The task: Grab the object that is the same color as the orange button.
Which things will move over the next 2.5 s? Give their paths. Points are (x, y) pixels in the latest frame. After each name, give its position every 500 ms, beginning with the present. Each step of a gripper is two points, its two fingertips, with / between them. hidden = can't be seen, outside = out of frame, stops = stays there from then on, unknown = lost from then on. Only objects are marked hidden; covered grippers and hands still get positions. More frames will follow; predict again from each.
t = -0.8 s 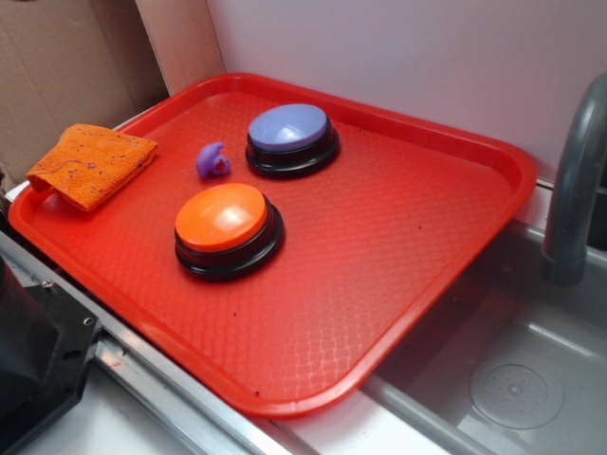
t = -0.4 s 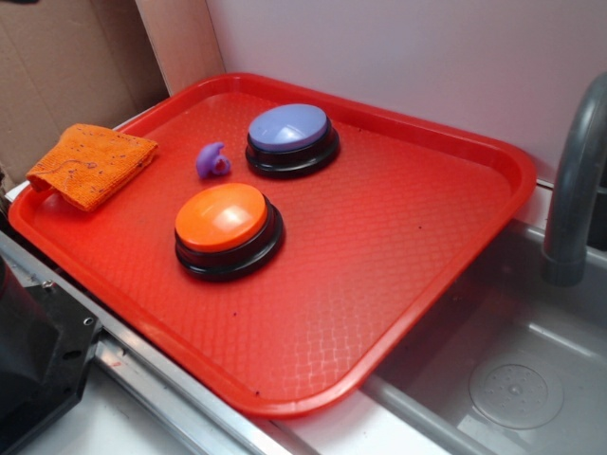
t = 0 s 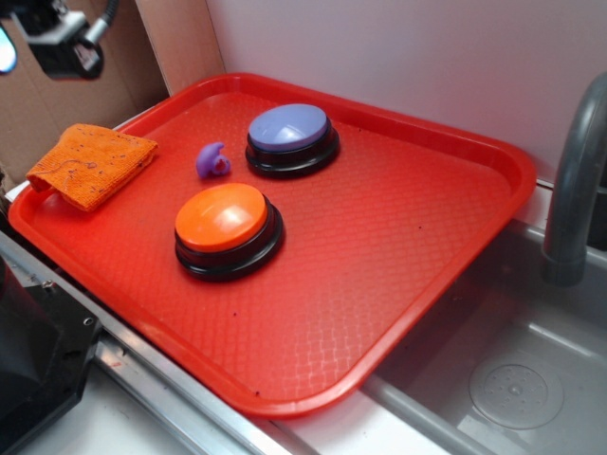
orange folded cloth: (92, 165) (93, 166) (94, 167) (96, 168) (95, 171) (98, 139)
robot's right gripper: outside/(68, 63) (7, 138)/(79, 127) (21, 171)/(86, 156) (34, 176)/(84, 160) (50, 174)/(80, 166) (62, 123)/(82, 122)

